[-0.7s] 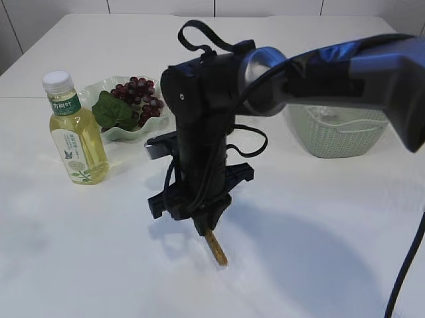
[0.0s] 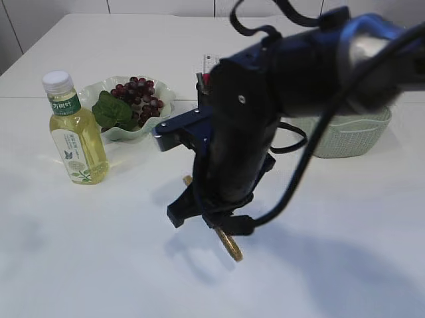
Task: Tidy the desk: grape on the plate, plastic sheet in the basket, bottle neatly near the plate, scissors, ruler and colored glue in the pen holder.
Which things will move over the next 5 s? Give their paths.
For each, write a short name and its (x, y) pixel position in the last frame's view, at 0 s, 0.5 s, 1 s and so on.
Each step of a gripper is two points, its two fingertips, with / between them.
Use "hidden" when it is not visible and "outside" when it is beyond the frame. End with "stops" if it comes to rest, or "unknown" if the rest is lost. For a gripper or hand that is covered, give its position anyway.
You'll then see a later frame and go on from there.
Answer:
gold glitter glue pen: (213, 218) (207, 142) (208, 72) (217, 22) (214, 33) (219, 37) (220, 48) (219, 90) (218, 101) stops
robot's left gripper: outside outside outside outside outside outside outside outside outside outside outside/(18, 136)
robot's right gripper: (208, 223)/(215, 218) (200, 157)/(207, 151) (210, 69)/(217, 64) (214, 21)/(221, 18) (210, 32)/(216, 30) (215, 42)/(221, 41) (215, 50)/(223, 48) (214, 61)/(229, 57) (246, 70)/(265, 69) (254, 71)/(274, 70) (289, 31)/(311, 30)

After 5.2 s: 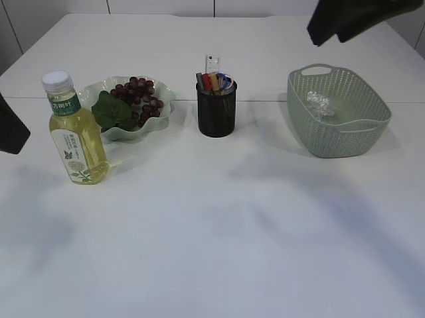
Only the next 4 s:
robot's left gripper: outside/(22, 140) outside/(16, 145) outside outside stops
robot's right gripper: (317, 36)/(340, 34) outside outside stops

